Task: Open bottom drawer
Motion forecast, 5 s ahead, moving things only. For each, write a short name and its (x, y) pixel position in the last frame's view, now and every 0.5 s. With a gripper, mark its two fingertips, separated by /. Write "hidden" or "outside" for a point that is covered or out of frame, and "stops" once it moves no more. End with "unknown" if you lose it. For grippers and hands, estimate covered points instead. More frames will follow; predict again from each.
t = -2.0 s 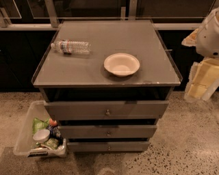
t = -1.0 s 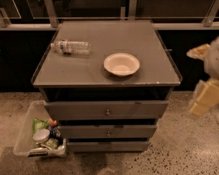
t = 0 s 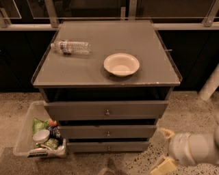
robot gripper with yellow fingers: (159, 129)/(151, 174) (158, 136)/(149, 174) (161, 139)/(150, 174) (163, 143)/(149, 174) (163, 144)/(146, 174) (161, 145)/(143, 173) (158, 146)/(139, 171) (146, 146)/(129, 170) (140, 145)/(123, 168) (140, 146)/(123, 169) (140, 149)/(124, 171)

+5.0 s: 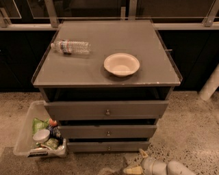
robot gripper with yellow fingers: (140, 149)/(124, 171) (138, 151)/(123, 171) (139, 151)/(123, 171) (140, 150)/(122, 170) (140, 146)/(121, 166) (140, 142)/(121, 161) (140, 139)/(122, 157) (139, 139)/(120, 156) (140, 138)/(119, 154) (140, 138)/(120, 152) (138, 138)/(120, 154)

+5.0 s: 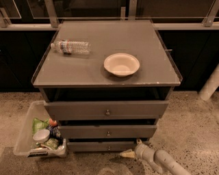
robot gripper with yellow fingers: (138, 138)/(120, 154) (136, 139)/(120, 161) (135, 140)/(121, 164) (135, 141)/(123, 165) (135, 142)/(124, 165) (140, 146)/(129, 167) (143, 143)/(131, 162) (146, 137)/(130, 155) (142, 138)/(127, 155) (138, 138)/(123, 156) (133, 139)/(120, 158)

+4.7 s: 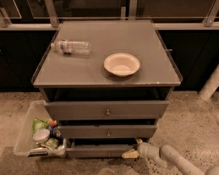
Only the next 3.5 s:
gray wooden drawer with knob: (108, 150) (108, 150) (108, 150) (108, 151) (108, 153) (108, 155) (107, 156) (107, 157)
robot gripper with yellow fingers: (137, 138)/(122, 156) (131, 139)/(119, 159) (129, 140)/(118, 164) (129, 144)/(119, 167) (129, 147)/(120, 170) (129, 150)/(120, 173) (129, 154)/(121, 174) (131, 158)/(127, 174)

